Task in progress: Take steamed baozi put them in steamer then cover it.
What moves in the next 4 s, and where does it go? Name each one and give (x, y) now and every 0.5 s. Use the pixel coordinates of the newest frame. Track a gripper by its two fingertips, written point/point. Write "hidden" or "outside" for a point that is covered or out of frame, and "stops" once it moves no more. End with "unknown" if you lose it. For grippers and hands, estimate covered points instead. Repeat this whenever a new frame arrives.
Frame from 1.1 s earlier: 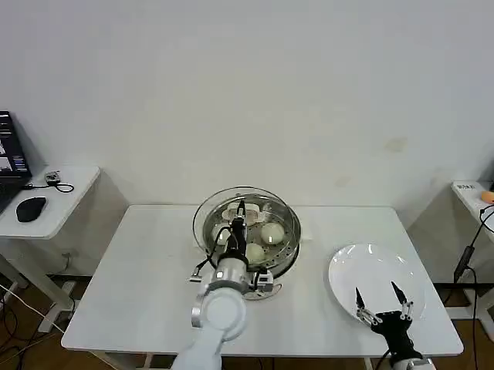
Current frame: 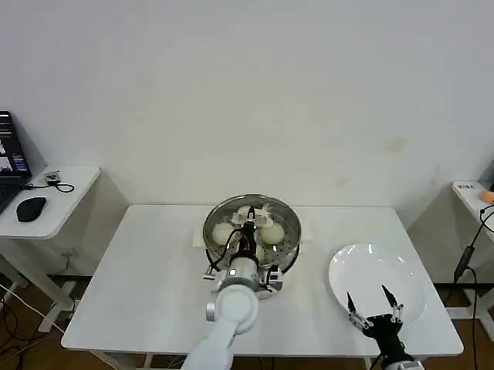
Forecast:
left gripper: (252, 206)/(251, 216) (252, 206)/(251, 217) (253, 204)/(251, 219) (251, 205)/(249, 220) (236, 213)/(240, 232) (203, 224)/(225, 247) (138, 268)/(176, 275) (107, 293)/(146, 291) (101, 293)/(141, 291)
right gripper: (347, 291)/(382, 284) (345, 292)/(380, 285) (343, 294)/(377, 286) (341, 294)/(375, 286) (340, 295)/(374, 287) (341, 298)/(375, 289) (343, 299)/(377, 291) (341, 301)/(376, 293) (337, 303)/(370, 295)

